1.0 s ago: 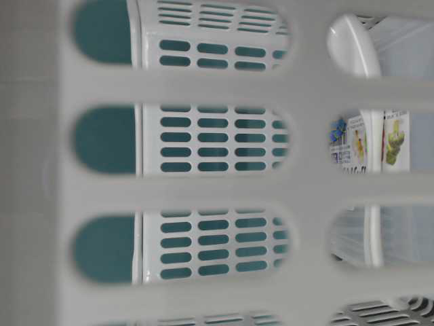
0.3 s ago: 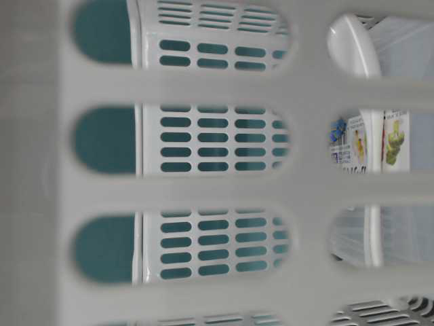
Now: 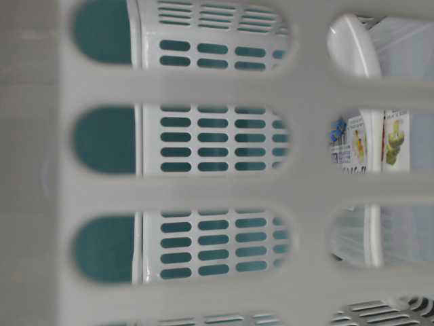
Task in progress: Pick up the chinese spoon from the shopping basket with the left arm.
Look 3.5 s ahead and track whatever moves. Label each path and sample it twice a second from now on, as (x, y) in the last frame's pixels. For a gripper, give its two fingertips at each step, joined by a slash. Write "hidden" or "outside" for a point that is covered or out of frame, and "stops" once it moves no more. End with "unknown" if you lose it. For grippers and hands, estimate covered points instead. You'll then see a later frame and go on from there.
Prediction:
white chinese spoon: (363, 144) (363, 144) (363, 144) (363, 144) (366, 143) (298, 144) hidden hidden
robot gripper: outside (163, 200)/(150, 193) (299, 193)/(289, 166) (415, 161)/(386, 151) (408, 139)/(379, 139) (319, 139)/(298, 139) outside outside

